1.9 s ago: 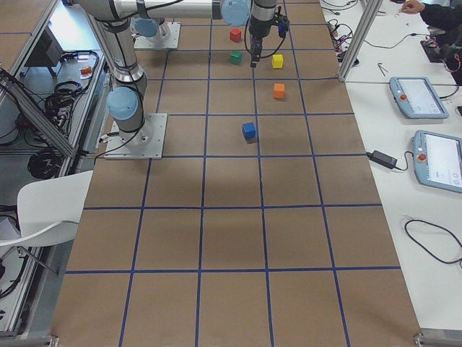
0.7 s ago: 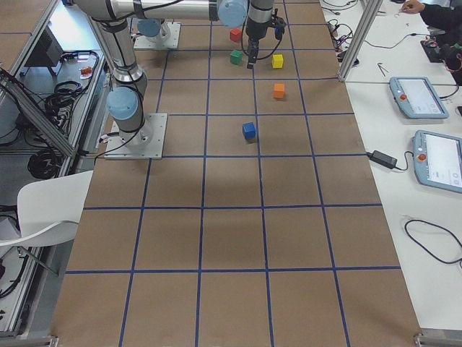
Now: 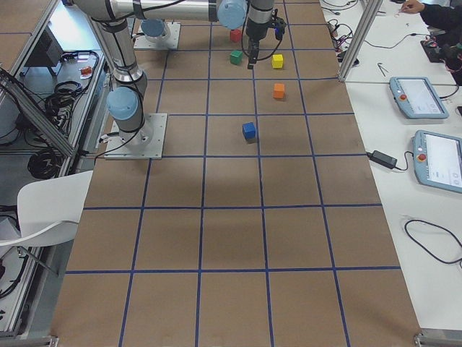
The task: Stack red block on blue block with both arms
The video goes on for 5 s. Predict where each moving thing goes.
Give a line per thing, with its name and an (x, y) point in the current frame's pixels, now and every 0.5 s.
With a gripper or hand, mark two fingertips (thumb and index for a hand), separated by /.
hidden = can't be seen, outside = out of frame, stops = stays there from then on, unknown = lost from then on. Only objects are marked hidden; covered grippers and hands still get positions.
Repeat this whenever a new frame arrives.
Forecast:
red block: (235, 35) (236, 34) (243, 31) (250, 37) (259, 51) (255, 69) (255, 74) stops
robot's left gripper: (240, 21)/(234, 29) (237, 29)/(230, 36) (244, 29)/(240, 34) (258, 25)/(256, 30) (264, 45)/(263, 51) (256, 64)/(256, 70) (258, 69)/(258, 75) (267, 47)/(267, 57) (265, 14)/(263, 24) outside outside
robot's right gripper: (250, 54)/(250, 68) (250, 54)/(249, 69) (250, 55)/(249, 69) (249, 54)/(249, 69) (249, 54)/(249, 69) (249, 55)/(249, 69) (249, 55)/(249, 69) (250, 55)/(250, 70) (252, 57)/(251, 72) (270, 64)/(270, 79) (276, 60)/(277, 74)

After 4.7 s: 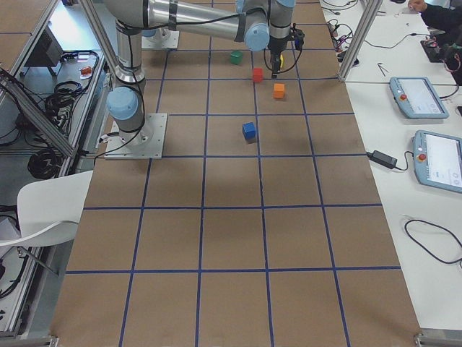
red block: (258, 75) (258, 75) (258, 75) (258, 75) (258, 75) (258, 73) (259, 70) (263, 71) (263, 81) (259, 97) (254, 113)
human hand: (411, 5)/(409, 9) (407, 6)/(404, 9) stops
robot's right gripper: (273, 63)/(274, 78) (276, 59)/(276, 73) (269, 56)/(270, 69) (262, 63)/(263, 75) (259, 68)/(259, 80) (259, 68)/(259, 80) (260, 70)/(260, 77) (266, 64)/(265, 72) (267, 76)/(265, 85) (259, 95)/(260, 103) (254, 110)/(256, 119)

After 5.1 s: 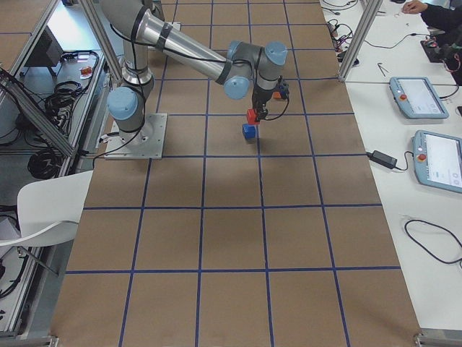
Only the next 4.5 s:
robot's right gripper: (254, 112)/(257, 121) (254, 116)/(257, 125) (252, 117)/(255, 126) (251, 118)/(254, 126) (250, 117)/(254, 127) (253, 114)/(257, 126) (255, 93)/(259, 108) (256, 65)/(259, 79) (253, 56)/(255, 70) (251, 53)/(253, 66)

